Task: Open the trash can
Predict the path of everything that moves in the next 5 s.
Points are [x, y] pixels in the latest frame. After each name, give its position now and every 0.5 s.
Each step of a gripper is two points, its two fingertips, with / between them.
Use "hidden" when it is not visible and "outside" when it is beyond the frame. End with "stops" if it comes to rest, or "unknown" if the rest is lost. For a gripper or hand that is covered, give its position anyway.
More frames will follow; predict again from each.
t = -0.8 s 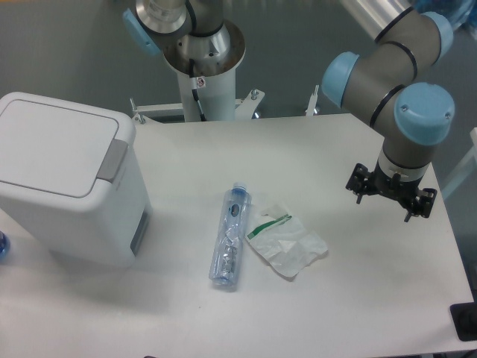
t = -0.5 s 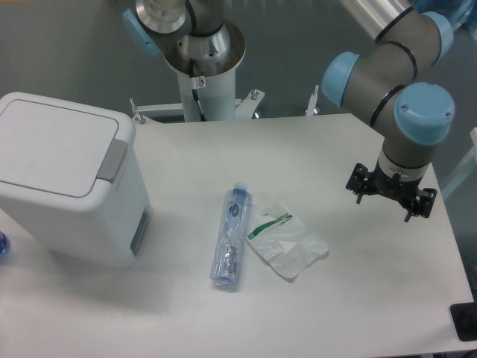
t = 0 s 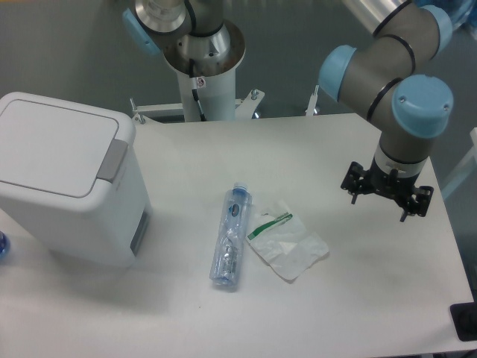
white trash can lid: [56, 148] [56, 148] [56, 148] [56, 148] [56, 148] [56, 148] [56, 148] [56, 148] [56, 148] [19, 109] [7, 112]
gripper: [405, 217]/[359, 200] [364, 224]/[318, 212] [295, 213]/[250, 201] [233, 205]/[183, 187] [194, 178]/[141, 157] [185, 173]/[133, 152] [171, 186]/[118, 167] stops

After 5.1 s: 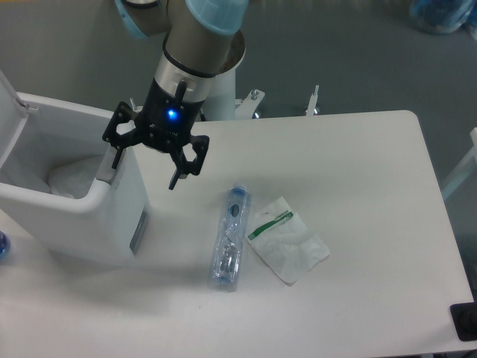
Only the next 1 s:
gripper: [170, 185]/[118, 165] [216, 183]/[163, 168] [316, 199]/[265, 182]

